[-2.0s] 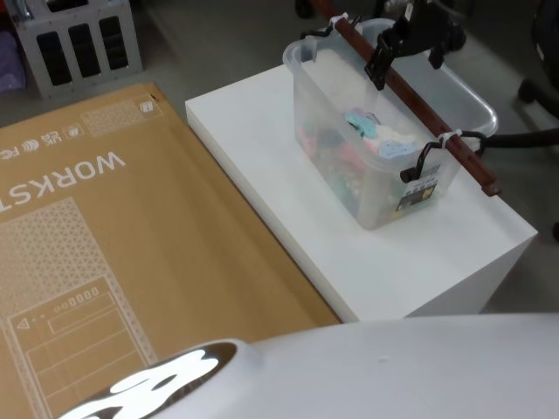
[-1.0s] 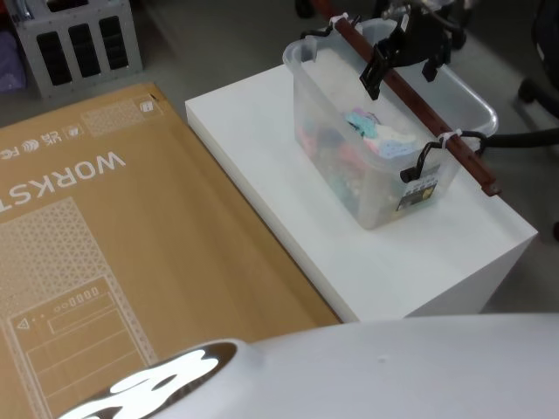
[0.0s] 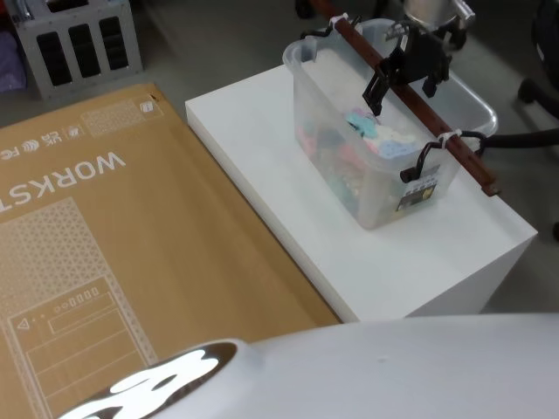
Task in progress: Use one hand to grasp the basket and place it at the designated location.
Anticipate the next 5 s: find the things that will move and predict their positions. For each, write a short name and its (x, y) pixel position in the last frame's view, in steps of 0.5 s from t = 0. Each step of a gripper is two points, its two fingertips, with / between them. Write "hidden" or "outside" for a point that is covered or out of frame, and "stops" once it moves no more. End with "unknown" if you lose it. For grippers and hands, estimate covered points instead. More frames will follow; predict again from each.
clear plastic basket with wooden handle: (385, 120) (385, 120) (385, 120) (385, 120) (387, 119) (386, 114) (381, 101) (379, 88) (375, 68) (370, 49) (361, 33)
robot's right gripper: (481, 144)/(458, 100) (473, 142)/(449, 97) (467, 136)/(444, 93) (459, 126)/(445, 101) (457, 116)/(452, 106) (456, 113)/(451, 103) (453, 99)/(447, 88) (456, 85)/(449, 75) (454, 70)/(448, 60) (449, 38)/(442, 28) (441, 20)/(433, 10)

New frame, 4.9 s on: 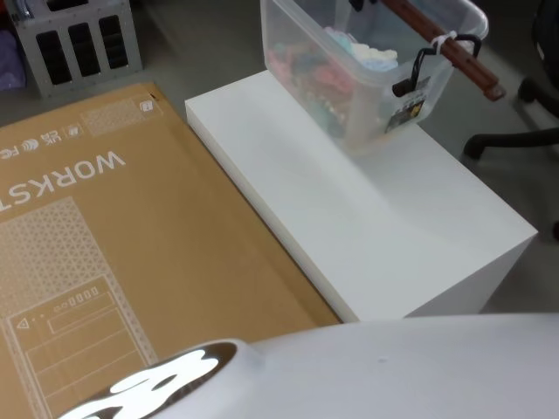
clear plastic basket with wooden handle: (364, 37) (349, 19) (332, 7) (310, 4) (289, 1) (266, 1) (243, 4) (217, 10) (188, 20) (166, 30) (152, 42)
robot's right gripper: (444, 25)/(436, 15) (430, 7)/outside outside outside outside outside outside outside outside outside (241, 1)/outside

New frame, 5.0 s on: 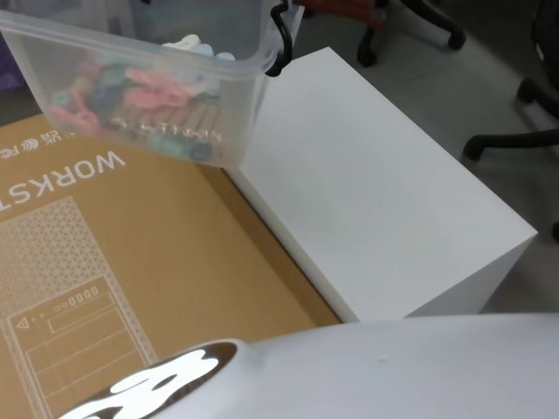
clear plastic basket with wooden handle: (152, 42) (137, 56) (122, 72) (111, 102) (108, 127) (111, 157) (114, 181) (114, 194) (117, 205) (119, 217) (123, 229)
robot's right gripper: (241, 1)/outside (225, 12)/(207, 3) (203, 27)/(183, 20) (187, 52)/(167, 46) (181, 76)/(159, 73) (180, 103)/(159, 103) (178, 127)/(156, 129) (173, 139)/(152, 142) (176, 149)/(156, 152) (179, 170)/(161, 174) (182, 184)/(164, 188)

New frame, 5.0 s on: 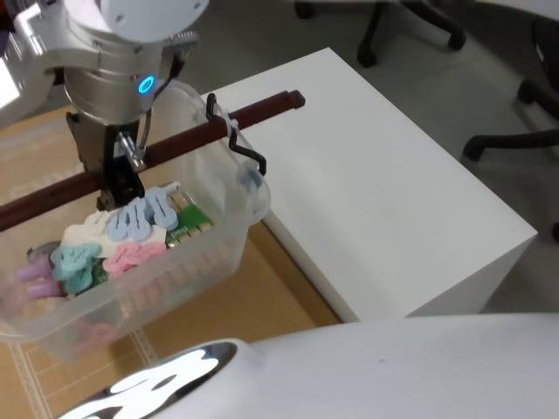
clear plastic basket with wooden handle: (123, 229) (127, 235) (130, 243) (131, 248) (132, 252) (135, 255) (143, 261) (147, 265) stops
robot's right gripper: (182, 184)/(164, 188) (186, 193)/(169, 197) (189, 204)/(173, 208) (190, 213)/(174, 218) (192, 217)/(176, 221) (194, 220)/(178, 224) (202, 227)/(186, 232) (212, 235)/(198, 240) (213, 238)/(199, 243) (222, 237)/(200, 244) (238, 230)/(188, 248)

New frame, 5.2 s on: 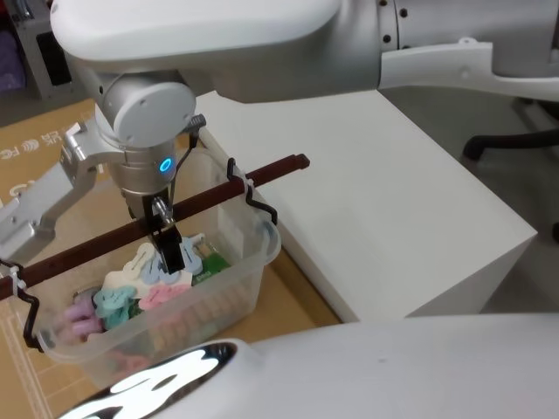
robot's right gripper: (243, 226)/(183, 246) (242, 216)/(180, 235) (245, 207)/(180, 226) (249, 203)/(182, 223) (252, 182)/(181, 202) (246, 156)/(170, 174) (242, 147)/(164, 164) (240, 182)/(167, 201) (244, 204)/(177, 223) (247, 224)/(182, 243) (249, 233)/(185, 252)

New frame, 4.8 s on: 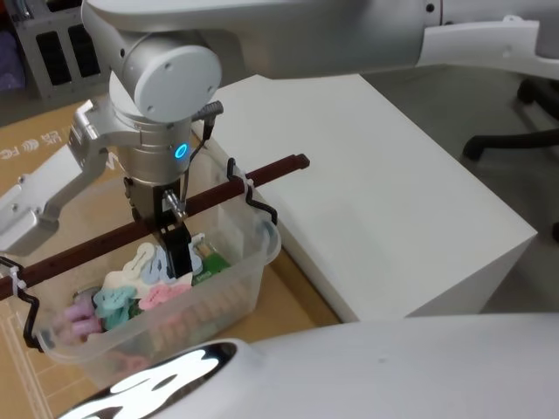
clear plastic basket with wooden handle: (148, 266) (148, 266) (148, 266) (149, 268) (156, 275) (159, 270) (149, 249) (136, 236) (135, 195) (154, 159) (177, 127)
robot's right gripper: (249, 230)/(185, 250) (249, 235)/(186, 254) (249, 237)/(186, 256) (241, 240)/(196, 253) (229, 243)/(212, 248) (231, 235)/(215, 239) (225, 213)/(209, 217) (213, 199)/(196, 202) (215, 155)/(197, 157) (234, 131)/(217, 133) (265, 102)/(248, 101)

